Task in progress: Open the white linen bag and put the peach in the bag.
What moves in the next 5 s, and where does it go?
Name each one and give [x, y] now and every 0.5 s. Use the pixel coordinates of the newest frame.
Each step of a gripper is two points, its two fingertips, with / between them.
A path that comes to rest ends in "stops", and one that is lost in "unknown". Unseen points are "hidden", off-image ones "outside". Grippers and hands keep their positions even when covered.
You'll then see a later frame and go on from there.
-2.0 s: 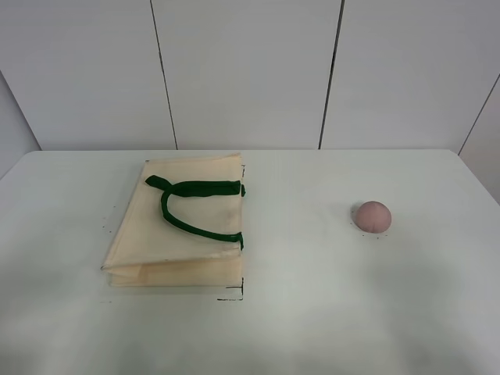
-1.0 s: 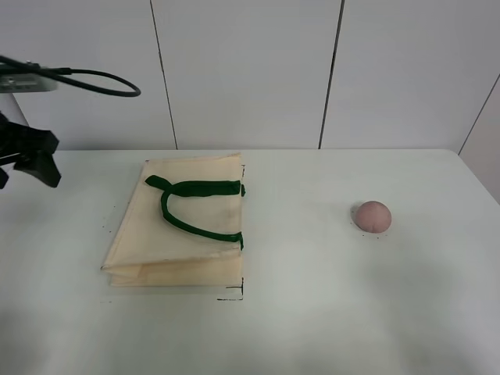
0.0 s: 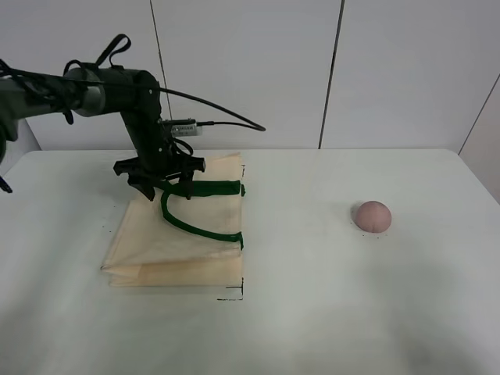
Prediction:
cream linen bag with green handles: [181, 222] [181, 222] [181, 218] [181, 214] [181, 205] [183, 197] [185, 198] [185, 198] [185, 195] stops
pink peach: [373, 217] [373, 217] [373, 217] [373, 217] [373, 217] [373, 217] [373, 217] [373, 217] [365, 193] [300, 134] [245, 128]
left gripper: [152, 201]/[188, 199] [152, 218]/[187, 218] [154, 170]/[178, 171] [156, 121]/[169, 123] [151, 78]/[159, 80] [146, 59]/[153, 61] [147, 62]/[154, 64] [147, 62]/[154, 64] [143, 54]/[150, 56] [140, 48]/[148, 51] [141, 48]/[148, 51]
right gripper: outside outside outside outside outside outside [375, 196]/[424, 191] [357, 221]/[395, 216] [356, 197]/[380, 190] [294, 137]/[312, 129] [248, 126]/[272, 117]

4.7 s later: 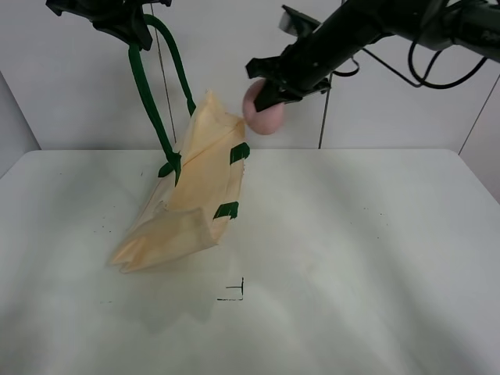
cream linen bag with green handles: [187, 192] [189, 193] [190, 194] [192, 195] [192, 195] [193, 195] [193, 195] [193, 195] [193, 195] [194, 200] [196, 208]
pink peach: [263, 107] [234, 140] [205, 172] [181, 198] [181, 198] [181, 198] [181, 198] [181, 198] [181, 198] hidden hidden
left gripper: [141, 48]/[148, 51] [141, 48]/[148, 51] [141, 48]/[148, 51] [141, 48]/[148, 51] [141, 48]/[148, 51] [141, 48]/[148, 51] [141, 48]/[148, 51] [141, 48]/[148, 51] [141, 48]/[148, 51] [143, 66]/[151, 69] [156, 100]/[163, 103]
right gripper: [257, 111]/[276, 102] [243, 134]/[270, 126] [228, 157]/[264, 149] [228, 172]/[272, 165] [287, 156]/[332, 151] [347, 139]/[393, 136] outside outside outside outside outside

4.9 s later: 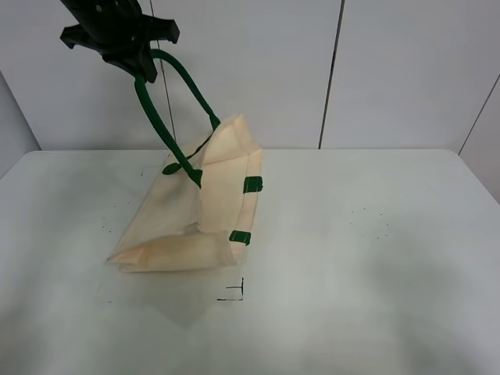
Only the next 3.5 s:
cream linen bag with green handles: [195, 204] [197, 218] stops
left gripper: [145, 80]/[152, 83] [176, 152]/[188, 154] [154, 166]/[188, 167] [105, 161]/[141, 162] outside outside outside outside

